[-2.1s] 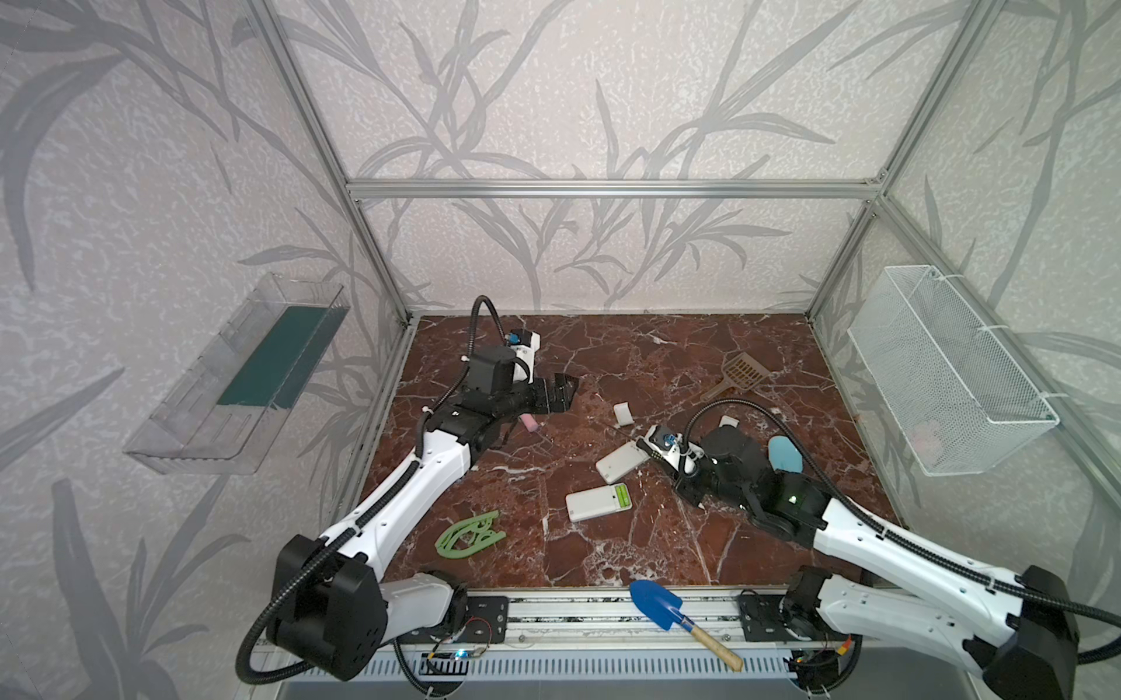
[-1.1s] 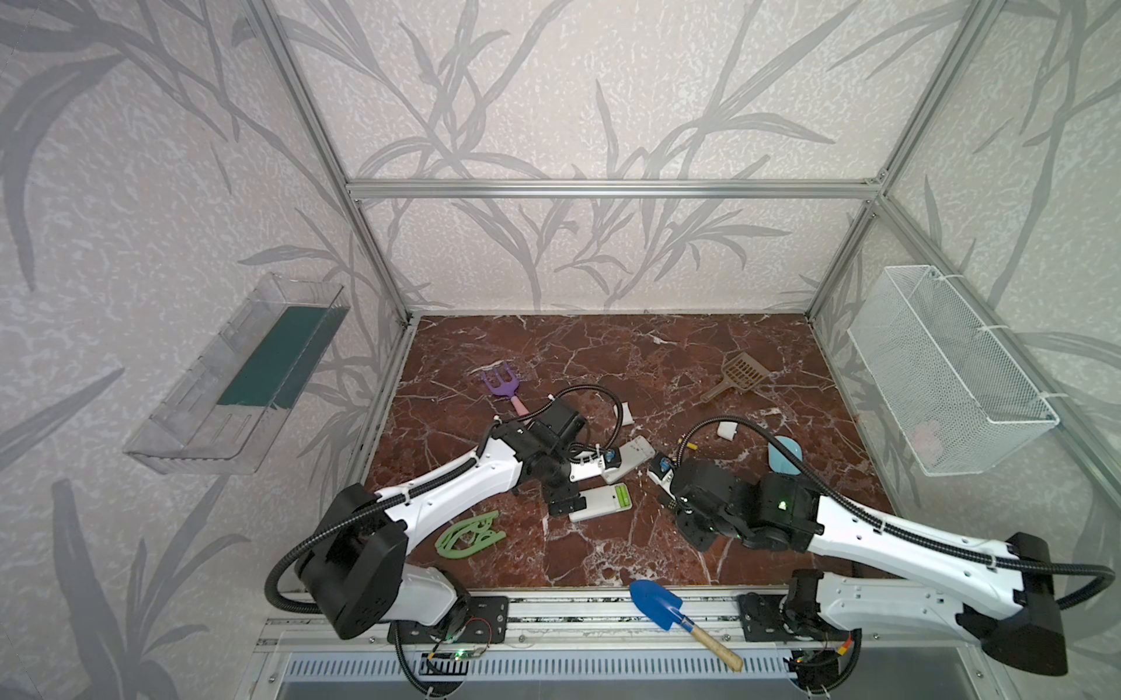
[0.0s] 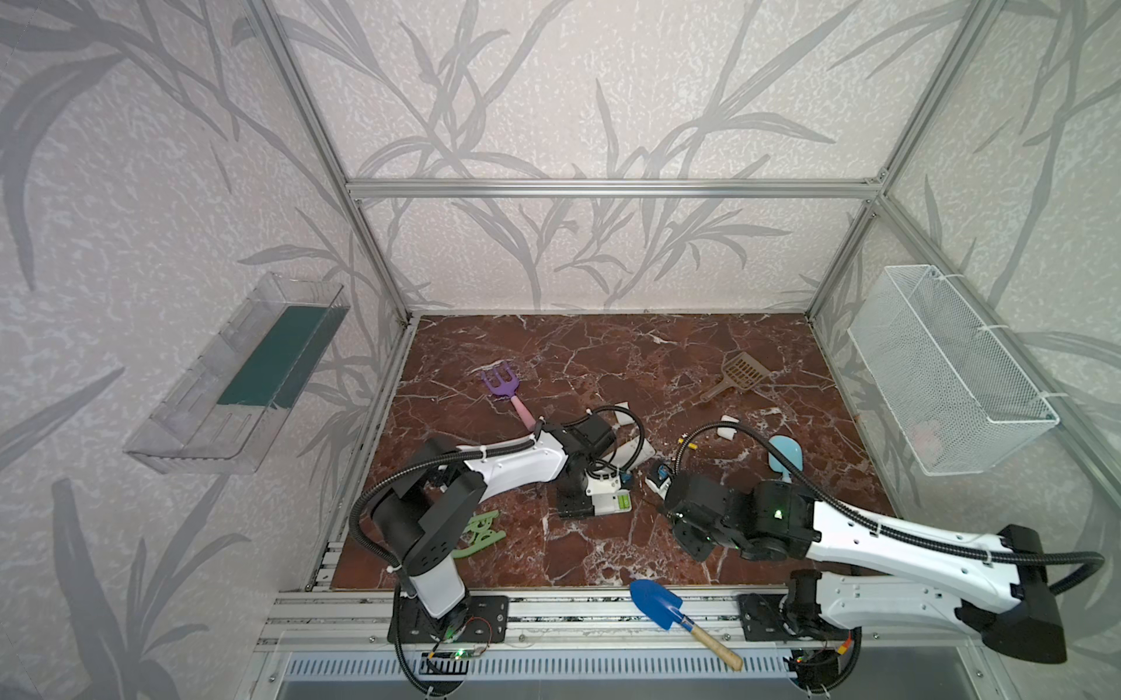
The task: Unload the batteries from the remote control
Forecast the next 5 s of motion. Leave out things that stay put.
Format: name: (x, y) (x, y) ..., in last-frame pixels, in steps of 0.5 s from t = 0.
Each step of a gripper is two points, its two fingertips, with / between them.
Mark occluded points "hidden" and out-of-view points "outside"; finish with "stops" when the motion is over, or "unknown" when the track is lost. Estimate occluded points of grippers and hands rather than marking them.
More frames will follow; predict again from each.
black and yellow screwdriver: hidden hidden hidden hidden hidden hidden hidden (704, 530) (699, 530) (690, 530) (677, 526)
robot's right gripper: (672, 524)/(679, 515) (672, 533)/(679, 523) (670, 533)/(677, 523) (666, 534)/(674, 524) (666, 537)/(673, 527) (666, 539)/(674, 529) (667, 541)/(675, 532) stops

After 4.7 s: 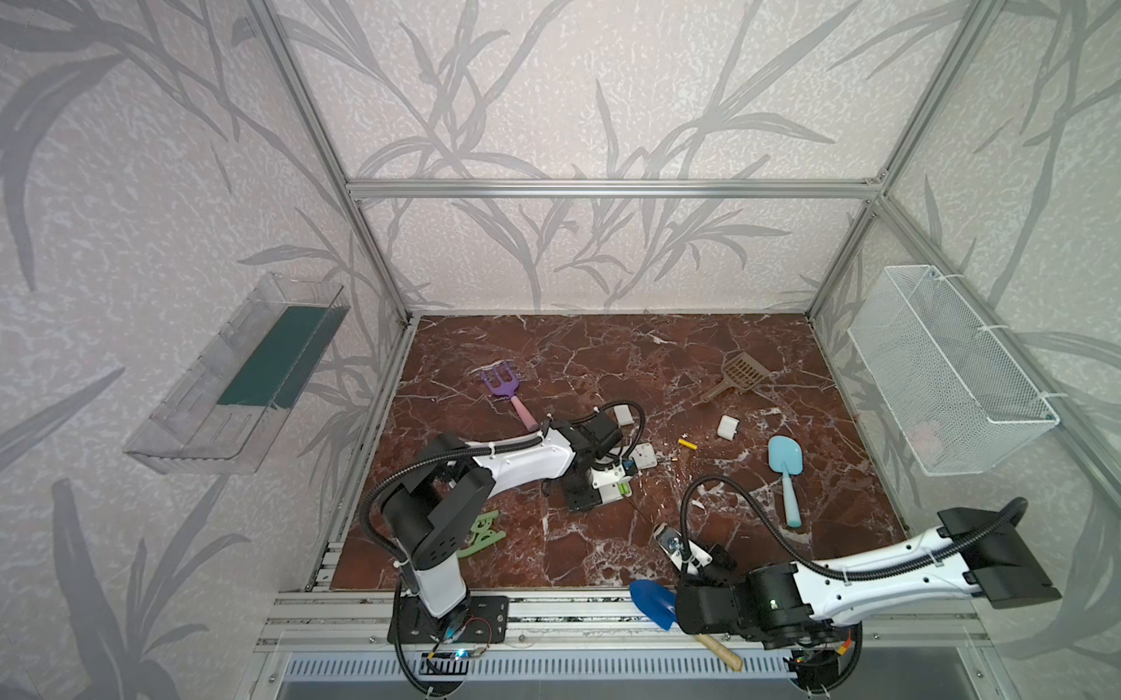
green battery: (627, 488) (627, 488) (627, 488) (627, 488) (627, 488) (627, 488) (627, 488) (629, 488) (641, 481) (648, 475) (648, 474)
black and yellow screwdriver: (685, 528) (673, 525) (670, 527) (668, 528) (667, 528) (667, 528) stops

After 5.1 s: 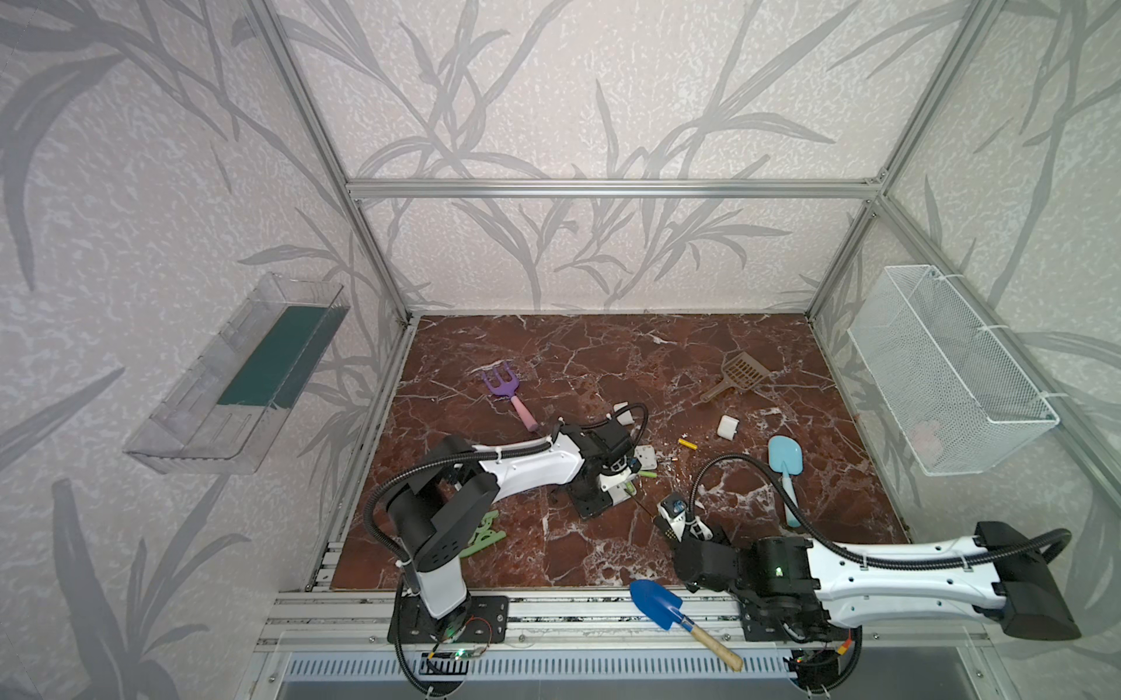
green battery: (627, 488) (634, 485) hidden hidden hidden hidden hidden hidden hidden hidden (632, 413)
robot's left gripper: (589, 498)/(599, 517) (598, 502)/(612, 519) (605, 499)/(621, 515) stops
robot's right gripper: (668, 542)/(677, 535) (674, 542)/(683, 535) (672, 535)/(681, 529) (668, 533)/(677, 528) (664, 532)/(674, 526) (663, 530)/(672, 525) (662, 529)/(671, 524) (665, 527)/(675, 521) (667, 526)/(677, 521) (670, 526)/(679, 521) (674, 519)/(683, 514)

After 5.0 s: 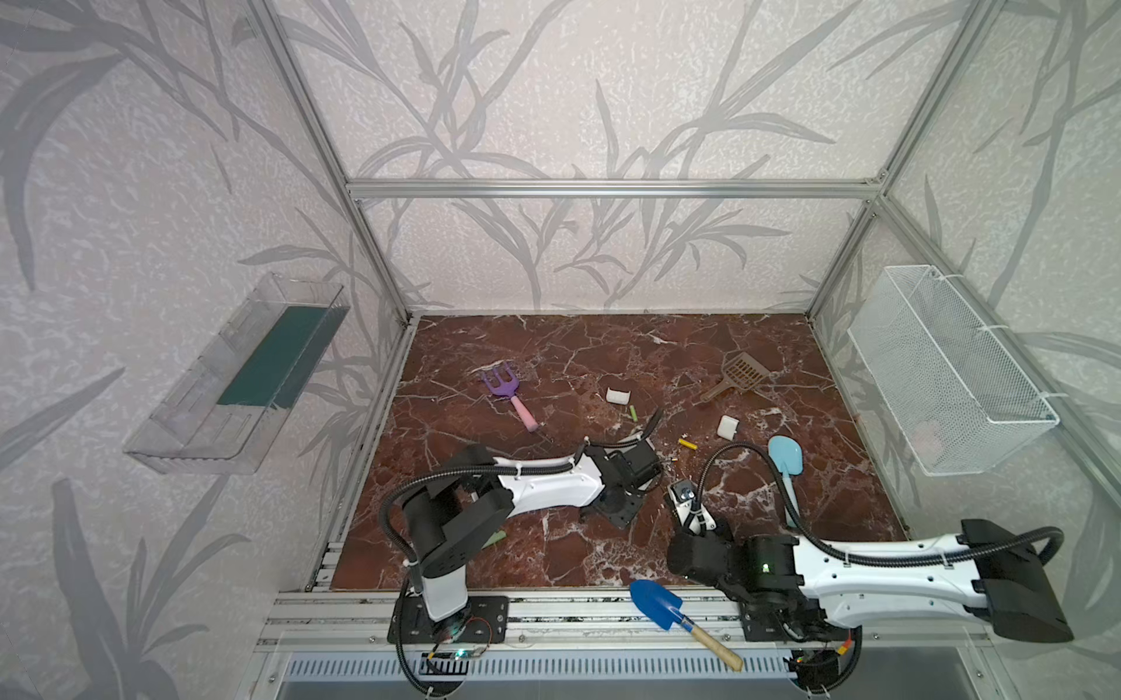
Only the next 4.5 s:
black and yellow screwdriver: (673, 511) (683, 506) (691, 504) (696, 504) stops
robot's left gripper: (609, 503)/(626, 517) (598, 496)/(633, 525) (602, 483)/(637, 513) (595, 460)/(631, 488) (572, 451)/(611, 474) (555, 437)/(596, 455) (513, 413)/(557, 422) (455, 424)/(500, 423) (454, 421)/(496, 417) (444, 416)/(484, 412)
robot's right gripper: (674, 519)/(684, 514) (691, 514)/(701, 511) (692, 511)/(702, 509) (695, 507)/(705, 505) (695, 510)/(708, 509) (681, 515)/(723, 508) (689, 469)/(733, 463) (729, 424)/(771, 423) (710, 412)/(748, 403) (711, 410)/(750, 402)

